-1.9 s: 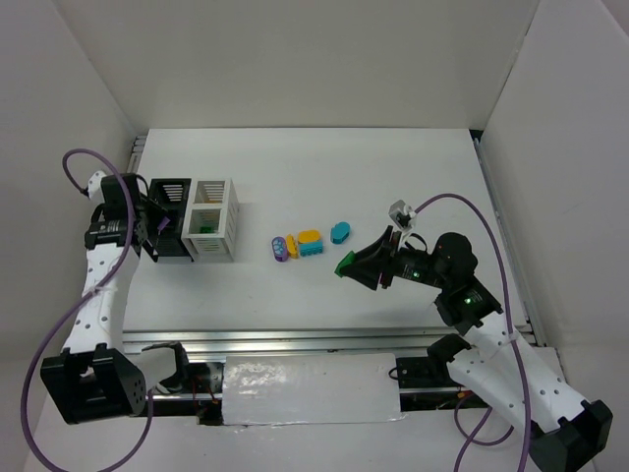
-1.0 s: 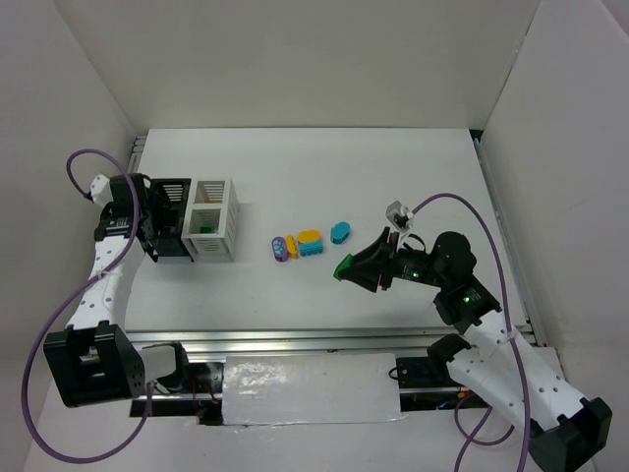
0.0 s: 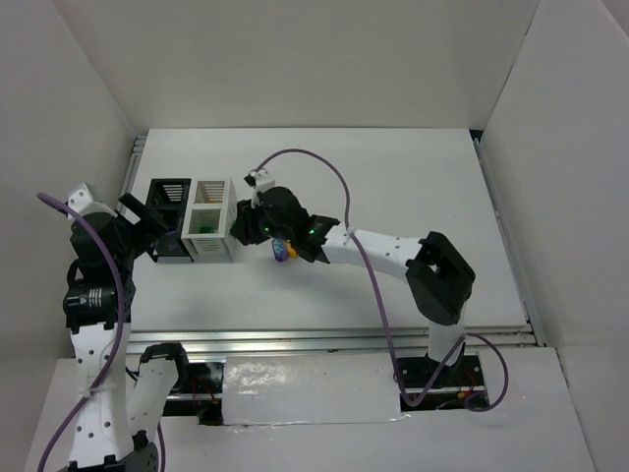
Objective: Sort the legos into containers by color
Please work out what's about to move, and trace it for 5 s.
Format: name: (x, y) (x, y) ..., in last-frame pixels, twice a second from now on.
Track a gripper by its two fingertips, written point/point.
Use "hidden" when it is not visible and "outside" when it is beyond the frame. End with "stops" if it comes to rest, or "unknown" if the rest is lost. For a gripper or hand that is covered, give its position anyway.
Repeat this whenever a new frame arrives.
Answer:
purple oval lego with blue print: (280, 249) (280, 249) (280, 249) (280, 249) (280, 249) (280, 249) (280, 249) (283, 248) (276, 259) (276, 260) (293, 252)
narrow yellow lego: (292, 246) (292, 246) (292, 246) (292, 246) (292, 246) (292, 246) (292, 246) (296, 247) (288, 256) (288, 257) (305, 249)
robot's left gripper: (126, 236)/(157, 212) (117, 244)/(148, 217) (119, 244)/(149, 217) (125, 238)/(156, 214) (229, 222)/(264, 213) (269, 238)/(301, 230) (267, 241)/(296, 231) (274, 242)/(297, 233) (265, 251)/(293, 241) (269, 257)/(290, 251) (285, 242)/(310, 238)
robot's right gripper: (232, 230)/(243, 225) (199, 208)/(210, 202) (194, 222)/(217, 208) (226, 222)/(253, 209) (323, 224)/(357, 223) (351, 249)/(384, 249) (348, 259)/(380, 257) (345, 261)/(377, 259) (343, 261)/(375, 258) (341, 261)/(373, 258) (332, 265)/(358, 263)

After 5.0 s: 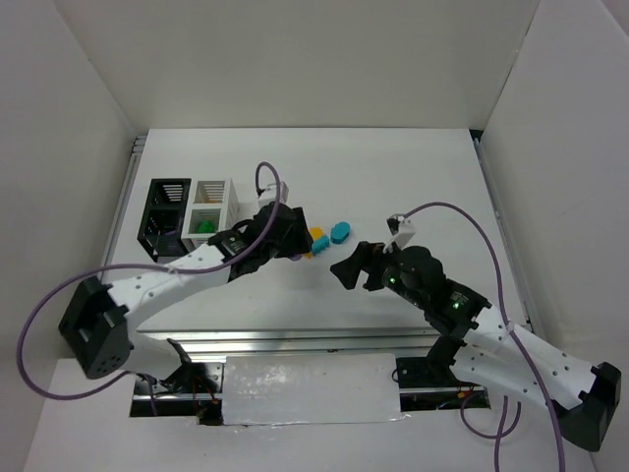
purple oval lego with blue print: (294, 252) (293, 250) (295, 251) (297, 250) (309, 242) (313, 248) (313, 263) (312, 275) (301, 274) hidden hidden
narrow yellow lego: (306, 249) (305, 247) hidden hidden (322, 234) (329, 240) (328, 253) (330, 263) (354, 243) (345, 235) (344, 241)
robot's left gripper: (285, 241)/(310, 238) (283, 241)/(307, 234) (289, 244)/(312, 236) (287, 243)/(312, 235) (284, 230)/(314, 235) (296, 244)/(307, 275) (309, 261)/(311, 274) (313, 260)/(315, 275) (298, 257)/(304, 270) (137, 216)/(149, 204) (134, 223)/(143, 210)
robot's right gripper: (332, 265)/(358, 263) (305, 263)/(323, 261) (300, 247)/(311, 247) (301, 247)/(309, 246) (320, 241)/(326, 239) (327, 264)/(327, 254) (324, 276)/(321, 264) (329, 276)/(327, 262) (349, 253)/(351, 241) (343, 245)/(347, 236) (341, 251)/(345, 242)

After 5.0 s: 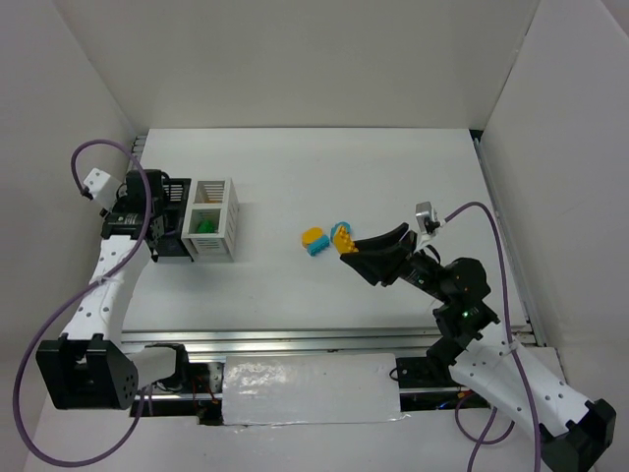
narrow yellow lego: (344, 241) (341, 242) (329, 232) (237, 188) (211, 177) (204, 176) (209, 191) (212, 201) hidden (212, 201) (212, 201)
robot's left gripper: (134, 223)/(143, 209) (143, 219)/(152, 206) (138, 229)/(158, 199) (121, 217)/(151, 189) (114, 249)/(146, 222) (120, 247)/(152, 221) (123, 245)/(156, 221) (149, 230)/(183, 214) (273, 211)/(305, 217) (302, 228)/(328, 243) (307, 238)/(323, 249)
robot's right gripper: (341, 251)/(345, 242) (338, 252)/(342, 242) (328, 245)/(333, 238) (237, 194)/(248, 190) (212, 186)/(223, 183) (205, 186)/(215, 182) (198, 184)/(217, 176) (266, 184)/(300, 179) (364, 213)/(396, 217) (359, 241)/(389, 237) (357, 245)/(386, 239)

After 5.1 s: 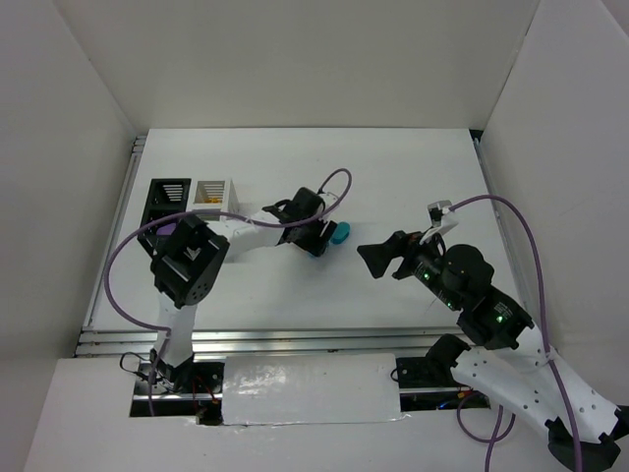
yellow oval lego: hidden (311, 250) (310, 250) (313, 255) (320, 265) (321, 287) (286, 230) (239, 154) hidden hidden (216, 196)
teal rectangular lego: (316, 249) (317, 259) (321, 260) (323, 266) (329, 278) (332, 296) (334, 279) (336, 257) stops
robot's left gripper: (304, 239)/(323, 251) (307, 242)/(325, 263) (306, 246)/(324, 268) (303, 245)/(322, 272) (303, 241)/(320, 273) (313, 273)/(321, 301) (313, 276)/(318, 290) (231, 164)/(246, 164) (182, 184)/(195, 176) (192, 186)/(205, 179) (191, 193)/(215, 179)
robot's right gripper: (358, 244)/(387, 238) (348, 238)/(370, 244) (317, 253)/(332, 256) (313, 258)/(321, 258) (332, 269)/(335, 261) (335, 299)/(333, 285) (329, 288)/(328, 275) (337, 257)/(340, 247) stops

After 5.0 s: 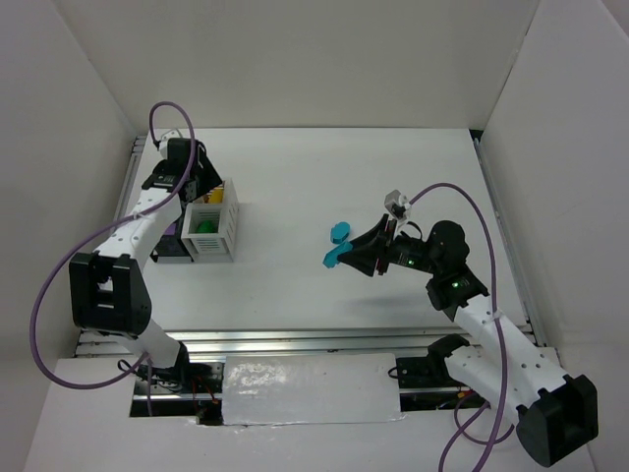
teal rectangular lego: (337, 255) (332, 253) (332, 257) (319, 232) (249, 186) (162, 186) (167, 194) (170, 201) stops
robot's left gripper: (191, 193)/(215, 179) (268, 196)/(285, 203) (321, 251)/(321, 274) (330, 260)/(330, 270) (196, 163)/(209, 157) (159, 191)/(170, 182) (157, 195)/(174, 182) (175, 184)/(205, 167) (319, 202)/(346, 216) (325, 221)/(347, 238) (333, 224)/(345, 233)
robot's right gripper: (338, 254)/(342, 245) (334, 251)/(336, 244) (335, 258)/(334, 249) (332, 258)/(330, 248) (336, 226)/(353, 216) (336, 229)/(355, 219) (335, 230)/(353, 221) (339, 227)/(359, 220) (397, 207)/(421, 216) (389, 211)/(413, 219) (388, 212)/(413, 219)

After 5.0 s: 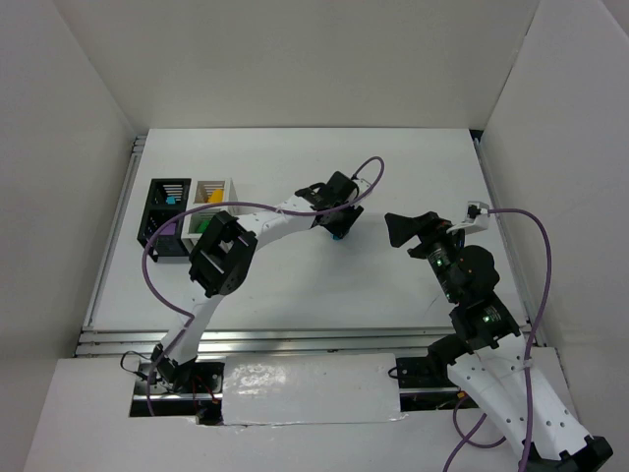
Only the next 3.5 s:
teal oval lego: (340, 230) hidden (156, 177) (163, 186) (170, 196) (174, 200) stops
robot's left gripper: (332, 224)/(345, 233) (272, 156)/(290, 160) (142, 176)/(158, 166) (149, 183)/(165, 173) (150, 193)/(176, 177) (132, 186)/(165, 165) (128, 239)/(165, 220) (121, 278)/(157, 259)
robot's right gripper: (388, 212)/(413, 219) (388, 212)/(413, 219) (386, 212)/(411, 219) (383, 213)/(408, 219) (382, 213)/(407, 219) (381, 212)/(409, 218) (431, 210)/(465, 217) (467, 268)/(501, 266)

